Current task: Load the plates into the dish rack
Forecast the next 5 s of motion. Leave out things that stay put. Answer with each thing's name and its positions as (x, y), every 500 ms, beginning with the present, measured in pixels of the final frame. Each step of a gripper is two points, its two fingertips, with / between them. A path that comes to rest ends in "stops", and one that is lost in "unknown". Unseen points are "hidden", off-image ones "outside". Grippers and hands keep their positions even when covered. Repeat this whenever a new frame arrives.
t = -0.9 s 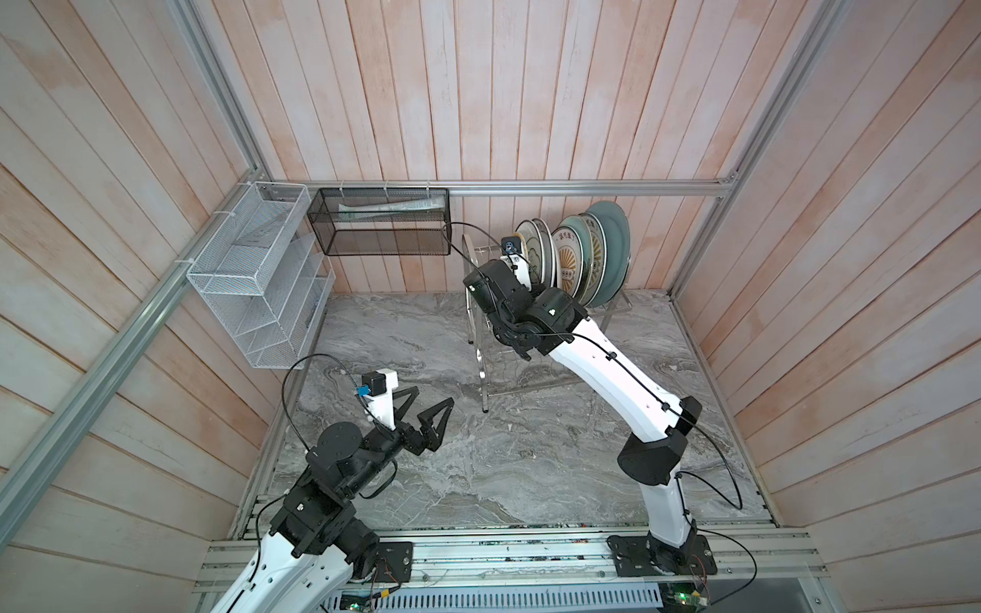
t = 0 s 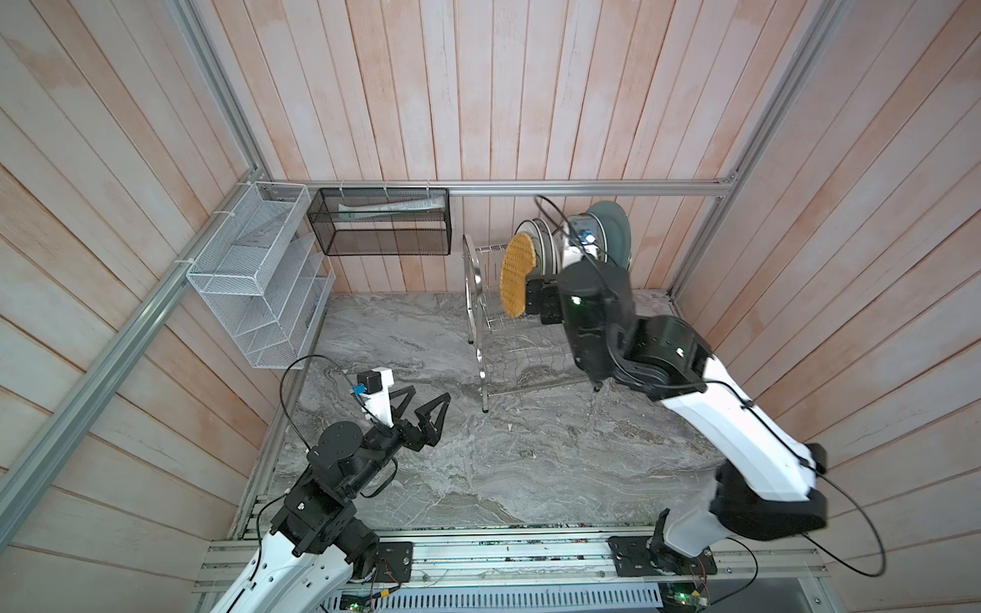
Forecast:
left gripper: (414, 386)/(449, 394) (376, 389)/(412, 383) (336, 393)/(372, 381) (339, 387)/(377, 379) (344, 371)/(384, 365) stops
right gripper: (529, 277)/(570, 280) (646, 340)/(689, 346) (653, 382)/(687, 387) (644, 376)/(678, 381) (639, 369)/(674, 373) stops

